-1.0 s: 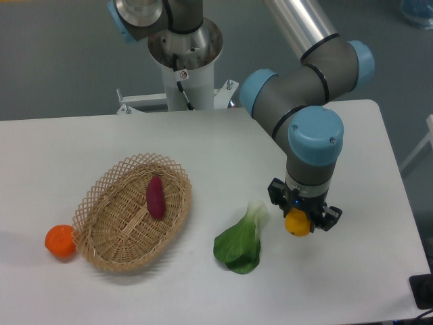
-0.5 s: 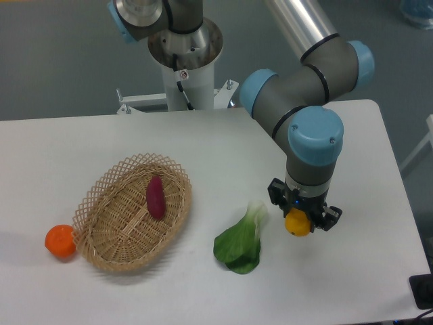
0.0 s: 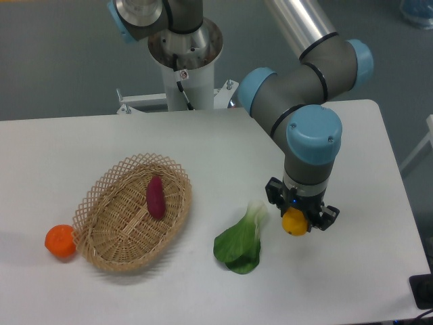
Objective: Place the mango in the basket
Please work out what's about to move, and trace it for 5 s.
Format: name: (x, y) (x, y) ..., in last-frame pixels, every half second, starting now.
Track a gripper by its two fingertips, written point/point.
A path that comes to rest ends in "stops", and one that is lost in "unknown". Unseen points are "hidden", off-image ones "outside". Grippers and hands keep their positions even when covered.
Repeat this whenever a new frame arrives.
yellow mango: (301, 211) (279, 215) (234, 217) (190, 219) (145, 221) (131, 230) (127, 237) (133, 237) stops
gripper: (305, 226)/(291, 218) (283, 230)/(269, 221) (228, 236)/(216, 226) (172, 233)/(163, 222) (139, 236)/(132, 224) (121, 246)/(115, 231) (116, 252)/(106, 225) (111, 256)/(97, 224) (157, 253)/(134, 225) (238, 244)/(206, 222) (278, 238)/(245, 216)

